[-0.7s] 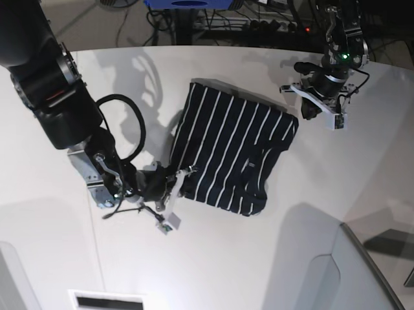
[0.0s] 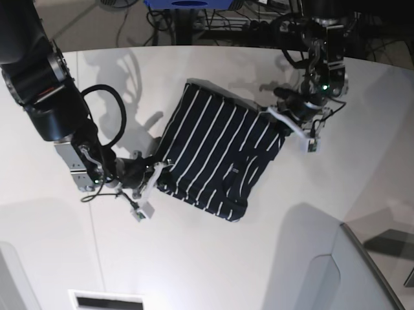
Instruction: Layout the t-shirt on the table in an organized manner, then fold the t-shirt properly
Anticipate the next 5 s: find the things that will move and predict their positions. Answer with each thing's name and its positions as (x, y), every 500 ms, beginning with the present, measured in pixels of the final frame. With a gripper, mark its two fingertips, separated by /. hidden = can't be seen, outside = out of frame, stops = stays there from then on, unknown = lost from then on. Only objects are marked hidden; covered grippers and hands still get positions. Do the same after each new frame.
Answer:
navy striped t-shirt: (217, 151) (204, 150) (191, 149) (177, 149) (178, 142) stops
robot's left gripper: (279, 133)/(279, 133) (270, 151)/(270, 151) (267, 169)/(266, 168) (248, 179)/(247, 179) (236, 195)/(236, 194) (241, 208)/(240, 208) (249, 175)/(249, 175) (235, 127)/(234, 127) (247, 123)/(247, 123) (245, 145)/(244, 144) (245, 154)/(244, 153)
robot's right gripper: (169, 177)/(169, 177) (149, 176)/(148, 176) (133, 158)/(133, 158) (128, 136)/(128, 136) (136, 116)/(136, 116) (139, 122)/(138, 122) (126, 140)/(126, 140) (104, 127)/(104, 127) (106, 121)/(106, 121) (125, 105)/(125, 105) (126, 103)/(126, 103)

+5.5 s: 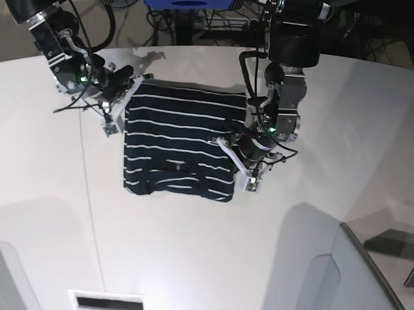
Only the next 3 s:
robot's left gripper: (230, 169)/(229, 169) (259, 160)/(258, 160) (289, 119)/(288, 119) (296, 31)/(295, 30) outside outside (255, 0)/outside
robot's right gripper: (135, 98)/(135, 98) (104, 105)/(104, 105) (98, 85)/(98, 85) (83, 4)/(83, 4) outside outside outside

